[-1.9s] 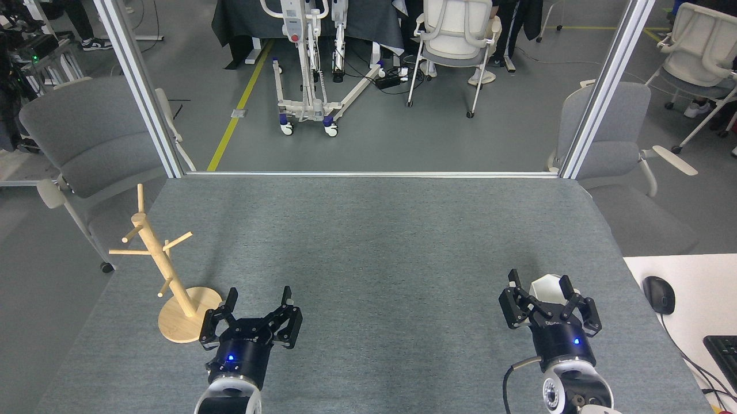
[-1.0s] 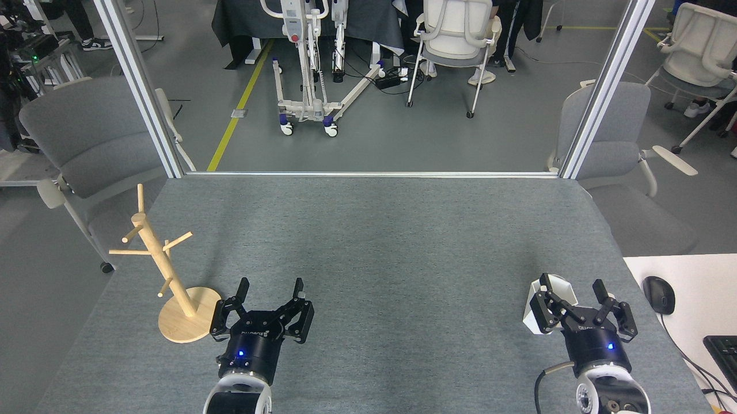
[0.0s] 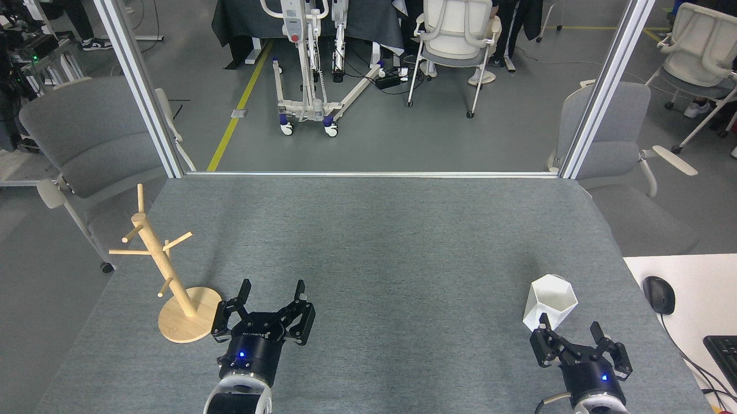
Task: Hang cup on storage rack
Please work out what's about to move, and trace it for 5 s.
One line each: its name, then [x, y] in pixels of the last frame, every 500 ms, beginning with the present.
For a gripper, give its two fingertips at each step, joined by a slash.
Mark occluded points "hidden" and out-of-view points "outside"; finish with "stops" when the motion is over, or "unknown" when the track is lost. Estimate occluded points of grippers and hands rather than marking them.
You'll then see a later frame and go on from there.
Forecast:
white hexagonal cup: [549, 305] [549, 305] [549, 305] [550, 303] [552, 300] [553, 300] [553, 300] [549, 298] [549, 298] [546, 298] [537, 296]
robot's left gripper: [253, 280]/[302, 281] [252, 281]/[300, 282] [252, 284]/[301, 285] [253, 287]/[301, 288] [253, 288]/[301, 288] [253, 289]/[301, 290] [254, 290]/[301, 290] [253, 292]/[301, 292] stops
robot's right gripper: [594, 326]/[546, 319] [579, 313]/[534, 308] [578, 312]/[533, 307] [577, 305]/[532, 299] [578, 298]/[534, 293] [582, 301]/[538, 296] [582, 302]/[538, 296] [575, 292]/[531, 287] [576, 291]/[532, 285] [575, 294]/[531, 286] [559, 293]/[515, 287]

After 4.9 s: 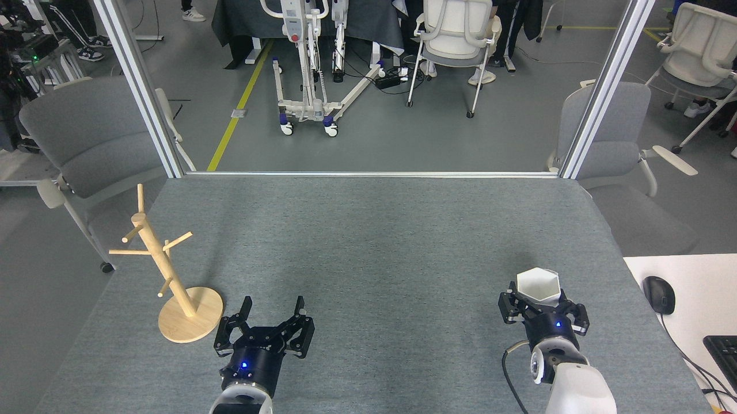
white hexagonal cup: [537, 296] [537, 296] [538, 296] [539, 296] [538, 295] [543, 275] [538, 237] [496, 232] [483, 231] [463, 239] [445, 247]
robot's left gripper: [254, 297]/[301, 297] [254, 298]/[301, 298] [254, 299]/[301, 299] [254, 300]/[301, 300] [254, 300]/[301, 301] [255, 300]/[303, 300] [300, 298]/[347, 307] [373, 279]/[418, 303] [398, 264]/[441, 293] [421, 260]/[463, 291] [425, 253]/[466, 283]
robot's right gripper: [560, 293]/[516, 288] [560, 292]/[516, 285] [561, 288]/[518, 282] [562, 289]/[519, 283] [545, 283]/[531, 282] [545, 258]/[539, 257] [547, 222]/[540, 220] [503, 218]/[496, 216] [487, 223]/[483, 221] [467, 229]/[463, 227] [447, 238]/[444, 238]

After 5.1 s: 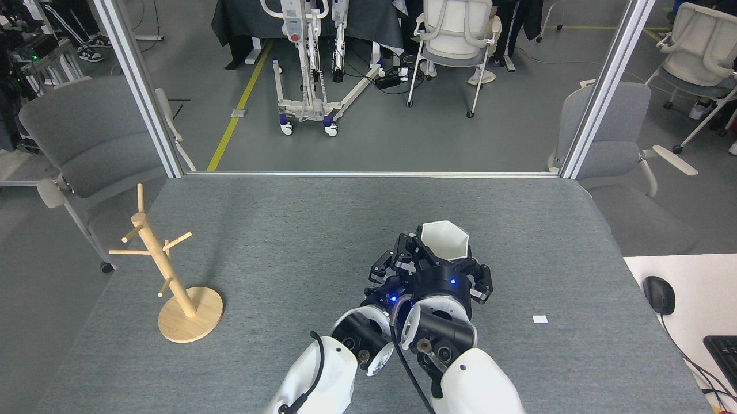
white hexagonal cup: [443, 250] [441, 254] [440, 256] [430, 268] [398, 292] [310, 330] [170, 357] [68, 335] [64, 291] [58, 265] [69, 263]
robot's left gripper: [425, 252]/[466, 281] [446, 260]/[446, 260] [445, 263]/[445, 263] [440, 272]/[440, 272] [423, 300]/[423, 300] [327, 340]/[327, 340] [181, 360]/[181, 360] [75, 337]/[75, 337] [76, 294]/[76, 294] [70, 267]/[70, 267] [80, 266]/[80, 266]
robot's right gripper: [444, 240]/[442, 239] [439, 245]/[437, 245] [460, 262]/[412, 243] [463, 248]/[413, 229] [489, 212]/[436, 194] [589, 219]/[539, 211] [579, 292]/[533, 292] [577, 305]/[529, 305] [579, 289]/[531, 286] [577, 278]/[529, 275] [577, 282]/[530, 279]

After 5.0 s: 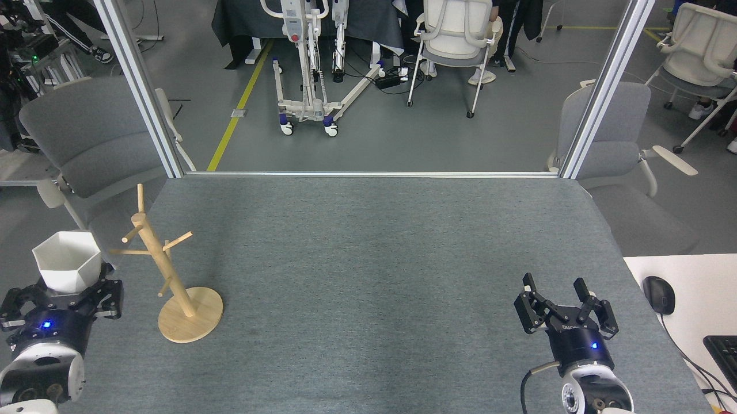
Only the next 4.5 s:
white hexagonal cup: [70, 263] [88, 267] [103, 272] [114, 276] [124, 280] [134, 282] stops
robot's left gripper: [82, 266]/[82, 266] [99, 271]/[99, 271] [109, 274]/[109, 274] [105, 280]/[135, 282] [96, 286]/[152, 289] [101, 299]/[155, 301] [113, 322]/[166, 323] [235, 330]/[281, 332] [302, 269]/[348, 276] [293, 277]/[341, 281]
robot's right gripper: [577, 282]/[530, 279] [570, 285]/[524, 281] [562, 280]/[516, 276] [564, 278]/[518, 274] [565, 278]/[519, 274] [565, 278]/[519, 274] [574, 270]/[527, 268] [571, 264]/[524, 265] [569, 271]/[523, 272] [567, 272]/[520, 271]

